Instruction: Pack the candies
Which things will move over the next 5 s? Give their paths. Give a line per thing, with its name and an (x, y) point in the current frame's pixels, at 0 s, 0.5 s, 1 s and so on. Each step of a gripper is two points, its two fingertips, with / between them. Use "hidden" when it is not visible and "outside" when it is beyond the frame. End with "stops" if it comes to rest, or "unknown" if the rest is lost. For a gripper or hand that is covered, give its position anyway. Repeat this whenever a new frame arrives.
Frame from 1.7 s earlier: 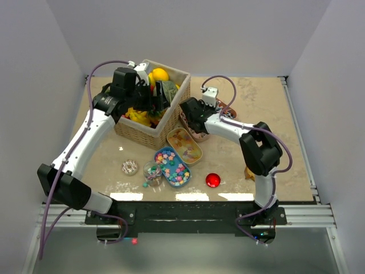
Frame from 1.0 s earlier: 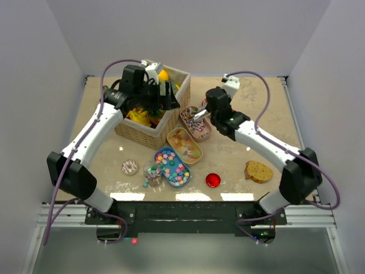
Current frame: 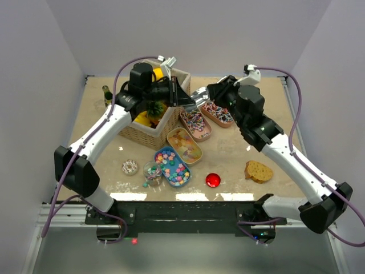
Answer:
metal scoop: (202, 95) (193, 115) (184, 135) (179, 148) (179, 149) (178, 151) (177, 155) (188, 148) (199, 134) (201, 131) (202, 131)
robot's left gripper: (194, 101)/(195, 101) (181, 117)/(181, 117) (174, 142)/(174, 142) (171, 150)/(171, 150) (171, 151)/(171, 151) (171, 152)/(171, 152) (171, 152)/(172, 155) (145, 117)/(162, 122) (138, 115)/(158, 117) stops
robot's right gripper: (208, 86)/(212, 87) (205, 106)/(218, 102) (195, 140)/(202, 130) (194, 153)/(196, 146) (193, 156)/(198, 141) (190, 153)/(193, 143) (190, 158)/(191, 156) (197, 154)/(198, 153) (209, 132)/(211, 132) stops

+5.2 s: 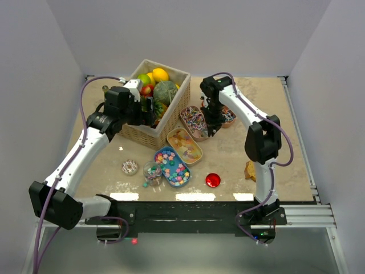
metal scoop: (202, 131) (202, 130) (202, 128) (201, 124) (201, 121) (201, 120) (198, 113) (195, 115) (195, 124) (194, 139) (192, 144)
pink tray of swirl lollipops: (196, 123) (196, 122) (196, 121) (196, 119) (197, 117) (197, 116) (197, 113) stops
robot's left gripper: (137, 116)/(156, 117) (137, 116)/(157, 118) (138, 116)/(157, 117) (137, 116)/(157, 117) (138, 116)/(157, 117) (138, 117)/(157, 117) (138, 117)/(157, 117) (138, 116)/(157, 116) (139, 113)/(158, 114) (164, 116)/(177, 120) (183, 131)/(188, 135)
robot's right gripper: (211, 135)/(212, 135) (211, 136)/(213, 136) (207, 136)/(209, 136) (208, 135)/(209, 135) (209, 134)/(210, 133) (210, 133)/(211, 132) (207, 128)/(208, 127) (207, 121)/(209, 121) (207, 142)/(209, 142) (205, 161)/(206, 160) (205, 157)/(206, 156)

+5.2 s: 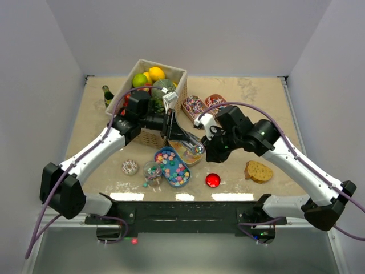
metal scoop: (193, 144) (196, 150) (191, 129) (188, 118) (186, 118) (184, 126) (171, 142) (160, 154) (171, 144) (194, 124) (215, 107)
robot's left gripper: (189, 139)/(190, 140) (190, 145)/(190, 145) (183, 128)/(183, 128) (180, 120)/(181, 120) (179, 117)/(179, 117) (166, 128)/(175, 120) (133, 122)/(150, 113) (126, 123)/(145, 115) (126, 124)/(145, 115) (129, 122)/(148, 115) (148, 111)/(166, 110)
robot's right gripper: (207, 158)/(208, 157) (210, 157)/(218, 148) (215, 129)/(231, 130) (198, 109)/(211, 113) (196, 103)/(198, 104) (196, 112)/(198, 112) (175, 128)/(176, 128) (160, 139)/(161, 138) (156, 141)/(158, 140) (162, 128)/(164, 127) (228, 93)/(230, 94)

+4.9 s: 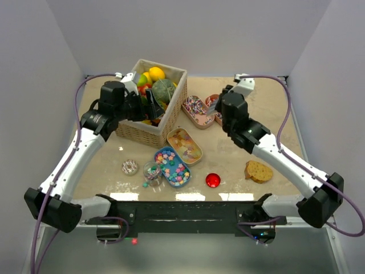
metal scoop: (215, 107) hidden hidden hidden hidden (220, 139) (224, 136) (225, 128) (228, 124) (228, 127) (225, 133)
brown tray of lollipops: (222, 111) (222, 111) (221, 111) (221, 115) (222, 122) (219, 134) (219, 137) stops
robot's left gripper: (147, 113)/(164, 111) (164, 102)/(178, 104) (170, 101)/(183, 104) (179, 106)/(192, 110) (181, 113)/(194, 118) (185, 117)/(198, 122) (191, 131)/(204, 135) (198, 124)/(207, 127) (201, 130)/(210, 133) (202, 134)/(211, 136) (205, 135)/(210, 136)
robot's right gripper: (222, 94)/(224, 95) (238, 98)/(239, 99) (236, 97)/(238, 97) (236, 107)/(238, 108) (237, 116)/(239, 116) (224, 126)/(226, 126) (227, 128)/(229, 128) (227, 111)/(230, 111) (228, 107)/(230, 106) (228, 112)/(230, 112) (225, 120)/(227, 120)

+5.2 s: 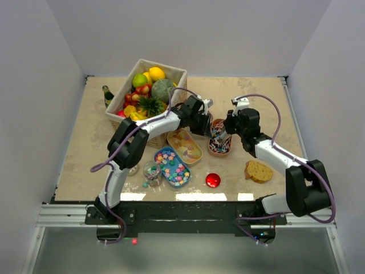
metal scoop: (223, 135) (222, 136) (220, 137) (219, 138) (217, 139) (214, 140) (210, 140) (207, 141) (206, 142) (208, 142) (211, 141)
brown tray of lollipops: (220, 138) (220, 138) (219, 138) (218, 138) (216, 139) (213, 141) (209, 141) stops
yellow tray of gummies: (185, 146) (185, 146) (185, 146) (185, 146) (184, 147) (183, 148) (181, 150) stops
blue tray of star candies: (172, 167) (172, 167) (172, 167) (172, 167) (171, 168) (169, 169) (165, 171) (162, 172) stops
clear glass jar: (153, 174) (153, 174) (153, 174) (153, 174) (152, 174) (150, 175) (145, 178) (143, 180) stops
green star candy: (145, 185) (145, 185) (145, 185) (145, 185) (145, 185) (143, 186) (139, 189) (137, 191) stops
robot's left gripper: (206, 135)/(210, 136) (208, 136)/(211, 136) (210, 137)/(211, 137) (208, 137)/(209, 137) (206, 137)/(206, 137) (201, 136)/(201, 136) (198, 135)/(199, 135) (197, 135)/(198, 135) (197, 135)/(197, 135) (197, 135)/(198, 135) (194, 129)/(198, 130)
robot's right gripper: (224, 122)/(226, 122) (223, 125)/(225, 125) (221, 128)/(223, 128) (221, 127)/(223, 128) (221, 130)/(222, 130) (218, 130)/(219, 131) (212, 131)/(213, 131) (212, 133)/(213, 134) (212, 135)/(213, 136) (215, 135)/(216, 136) (220, 130)/(221, 131)

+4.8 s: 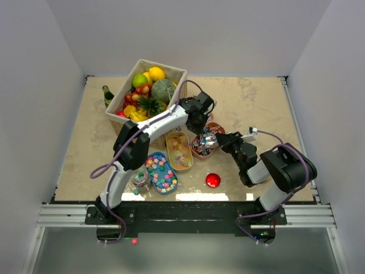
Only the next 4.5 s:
metal scoop: (210, 142) (211, 141) (212, 140) (213, 140) (214, 134) (215, 122) (210, 120) (200, 126) (185, 137) (165, 150)
robot's left gripper: (197, 133)/(199, 134) (193, 127)/(198, 129) (194, 123)/(202, 126) (191, 119)/(206, 125) (188, 108)/(206, 114) (176, 92)/(196, 95) (156, 84)/(177, 86) (151, 84)/(172, 85) (146, 85)/(167, 86) (138, 89)/(159, 90)
robot's right gripper: (217, 133)/(218, 134) (221, 131)/(222, 131) (222, 132)/(223, 133) (223, 132)/(224, 133) (226, 122)/(226, 123) (228, 113)/(228, 113) (222, 109)/(222, 110) (214, 113)/(214, 114) (195, 120)/(195, 121) (170, 135)/(171, 136)

